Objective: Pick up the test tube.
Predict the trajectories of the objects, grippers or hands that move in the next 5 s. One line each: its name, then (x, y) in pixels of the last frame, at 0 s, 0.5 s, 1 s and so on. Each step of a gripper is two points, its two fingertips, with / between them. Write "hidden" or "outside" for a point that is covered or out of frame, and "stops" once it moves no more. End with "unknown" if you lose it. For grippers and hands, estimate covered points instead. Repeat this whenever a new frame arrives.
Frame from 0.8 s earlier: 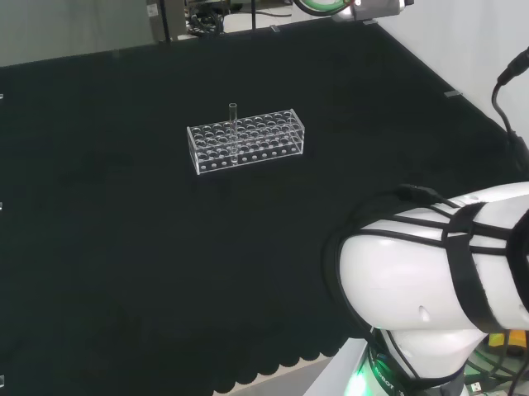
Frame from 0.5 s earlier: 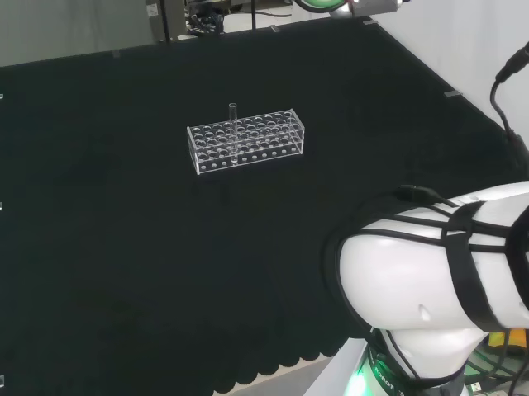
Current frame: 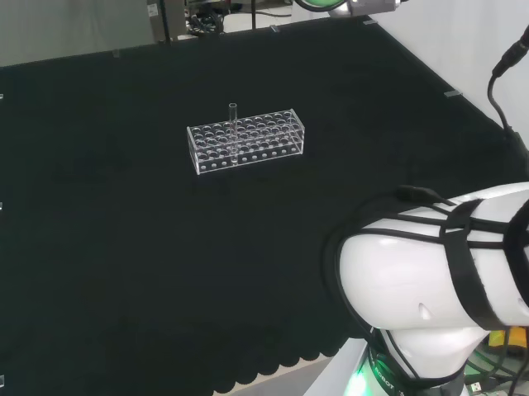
robot gripper: outside outside (225, 19)/(223, 13) (218, 37)/(214, 31) (219, 62)/(216, 57) (221, 84)/(217, 79) (222, 102)/(219, 98) (224, 117)/(222, 116) (227, 124)/(228, 127) stops

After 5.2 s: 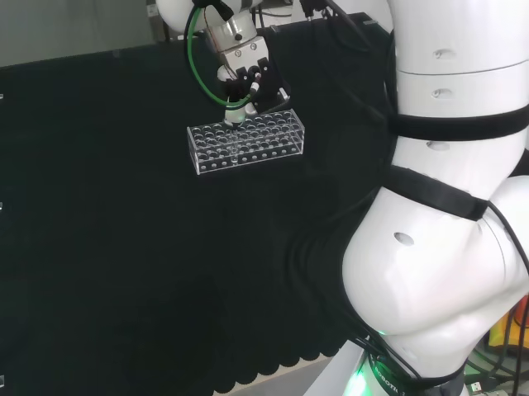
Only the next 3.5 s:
clear test tube: (234, 133) (233, 133) (231, 133) (230, 133) (230, 132) (231, 126) (233, 113) (238, 92)
robot gripper: (231, 125)/(232, 129) (229, 124)/(230, 127) (227, 123)/(228, 126) (225, 122)/(226, 125) (225, 121)/(226, 125) (225, 115)/(226, 118) (228, 102)/(229, 105) (232, 82)/(233, 84)

